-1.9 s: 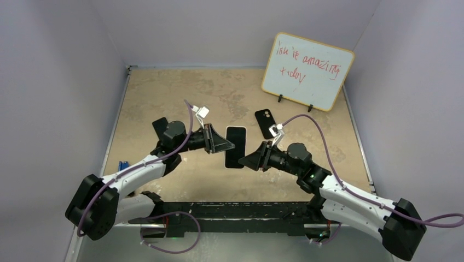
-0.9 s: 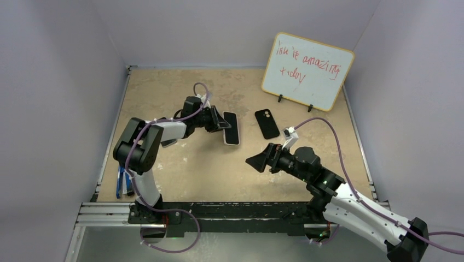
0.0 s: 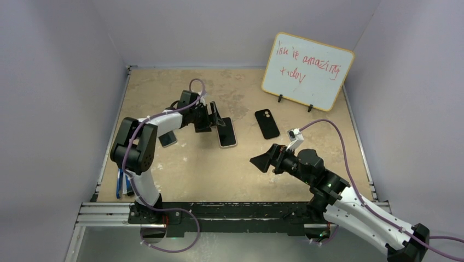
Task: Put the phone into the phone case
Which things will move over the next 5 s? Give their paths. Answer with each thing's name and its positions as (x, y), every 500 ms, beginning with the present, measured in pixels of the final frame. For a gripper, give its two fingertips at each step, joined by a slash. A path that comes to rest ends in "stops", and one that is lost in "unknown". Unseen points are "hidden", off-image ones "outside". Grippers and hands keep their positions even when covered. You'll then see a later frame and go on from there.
black phone: (164, 132) (164, 132) (164, 132) (164, 132) (164, 132) (165, 132) (173, 136) (191, 144) (208, 148) (218, 152) (221, 153)
robot's left gripper: (211, 129)/(224, 125) (178, 120)/(197, 115) (157, 127)/(176, 120) (155, 129)/(173, 122) (153, 131)/(171, 123) (155, 130)/(169, 124) (164, 132)/(177, 126) (188, 141)/(200, 136) (203, 144)/(214, 138) (214, 147)/(225, 142) (217, 148)/(228, 144)
robot's right gripper: (251, 159)/(264, 158) (250, 159)/(264, 158) (250, 159)/(263, 158) (249, 158)/(262, 157) (249, 157)/(262, 156) (249, 157)/(261, 157) (245, 157)/(258, 157) (238, 160)/(248, 160) (226, 154)/(233, 155) (220, 158)/(227, 158) (223, 158)/(225, 158)

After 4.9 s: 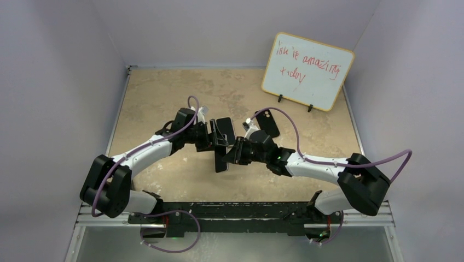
black phone: (221, 153) (224, 153) (251, 147) (280, 142) (293, 141) (296, 143) (296, 144) (294, 147) (283, 150) (268, 157) (258, 158)
black phone case: (267, 124) (267, 124) (267, 124) (267, 124) (267, 124) (267, 124) (266, 123) (260, 135) (246, 154) (234, 169) (233, 172)
robot's left gripper: (216, 148)/(227, 144) (217, 146)/(229, 141) (222, 138)/(234, 134) (244, 119)/(255, 118) (251, 120)/(261, 119) (254, 118)/(261, 117) (255, 118)/(256, 118) (254, 124)/(254, 125) (241, 140)/(241, 140) (227, 159)/(227, 159) (225, 160)/(231, 159)
robot's right gripper: (223, 158)/(225, 159) (228, 158)/(228, 158) (254, 153)/(254, 153) (283, 147)/(283, 147) (292, 148)/(293, 148) (294, 150)/(295, 150) (295, 151)/(295, 151) (293, 153)/(293, 153) (283, 157)/(283, 157) (268, 163)/(268, 164) (262, 165)/(262, 165)

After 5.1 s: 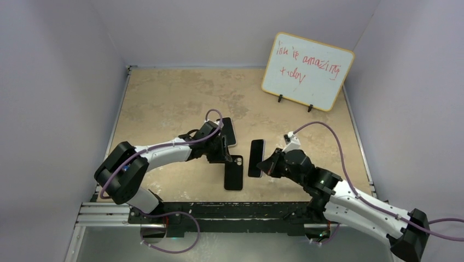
black phone: (256, 159) (245, 165) (241, 168) (238, 171) stops
robot's left gripper: (225, 161)/(231, 160) (217, 167)/(221, 165) (220, 172)/(222, 172) (225, 176)/(227, 175) (226, 176)/(227, 176) (226, 176)/(227, 176) (225, 176)/(226, 176) (225, 174)/(227, 173) (226, 170)/(230, 169) (229, 173)/(233, 172) (229, 173)/(231, 172)
robot's right gripper: (258, 165)/(259, 165) (248, 170)/(248, 170) (244, 173)/(244, 173) (241, 176)/(241, 176) (241, 176)/(241, 176) (238, 177)/(238, 177) (238, 177)/(238, 177) (246, 178)/(250, 179) (246, 176)/(249, 176) (245, 175)/(245, 175) (245, 175)/(245, 175)

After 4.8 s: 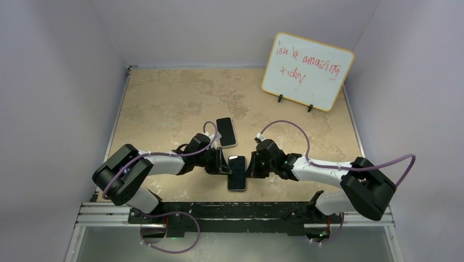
black phone: (237, 173) (238, 173) (238, 173) (237, 173) (236, 172) (234, 172) (233, 172) (235, 173) (240, 166) (243, 160) (243, 158)
black phone case: (237, 174) (238, 174) (238, 174) (237, 173) (236, 173) (234, 172) (233, 172) (236, 173) (240, 166) (243, 160) (243, 158)
robot's left gripper: (229, 173)/(232, 172) (229, 175)/(232, 174) (228, 173)/(231, 172) (229, 175)/(230, 174) (227, 175)/(229, 175) (227, 175)/(228, 175) (226, 175)/(227, 175) (226, 175)/(228, 175) (224, 162)/(233, 162) (232, 153)/(239, 157) (241, 156)/(242, 158)
robot's right gripper: (244, 176)/(245, 176) (247, 172)/(250, 173) (243, 172)/(252, 174) (235, 169)/(245, 172) (235, 166)/(242, 169) (232, 169)/(236, 171) (233, 169)/(235, 170) (237, 171)/(237, 171) (241, 166)/(241, 166) (250, 157)/(250, 157) (244, 159)/(245, 158)

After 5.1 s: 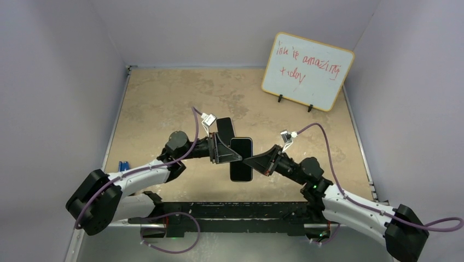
black phone: (241, 159) (241, 160) (241, 159) (240, 159) (238, 166) (237, 170) (237, 170) (236, 158) (237, 154) stops
black phone case: (241, 159) (241, 160) (241, 159) (240, 159) (238, 166) (237, 170) (237, 170) (236, 158) (237, 154) stops
robot's left gripper: (241, 156)/(242, 157) (241, 156)/(241, 157) (241, 155)/(241, 156) (240, 155)/(240, 155) (238, 161)/(239, 162) (237, 168)/(238, 170) (237, 165)/(238, 166) (237, 154)/(238, 155) stops
robot's right gripper: (244, 159)/(244, 159) (243, 166)/(245, 162) (243, 174)/(245, 171) (244, 174)/(244, 174) (243, 169)/(247, 167) (243, 158)/(246, 156) (246, 155)/(247, 155) (244, 159)/(250, 156) (240, 166)/(245, 163) (239, 166)/(239, 166) (239, 164)/(239, 164)

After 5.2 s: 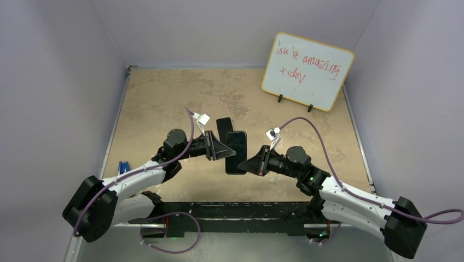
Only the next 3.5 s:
black phone: (236, 153) (249, 143) (258, 138) (261, 135) stops
black phone case: (236, 153) (249, 143) (258, 138) (261, 135) stops
robot's left gripper: (235, 152)/(236, 153) (225, 140)/(237, 146) (204, 135)/(221, 143) (190, 129)/(210, 137) (191, 129)/(210, 138) (193, 129)/(212, 139) (196, 129)/(216, 137) (198, 125)/(218, 130)
robot's right gripper: (239, 164)/(239, 164) (250, 153)/(251, 153) (260, 148)/(261, 148) (261, 143)/(262, 144) (261, 142)/(268, 145) (263, 137)/(276, 143) (270, 137)/(286, 140) (275, 137)/(291, 138)

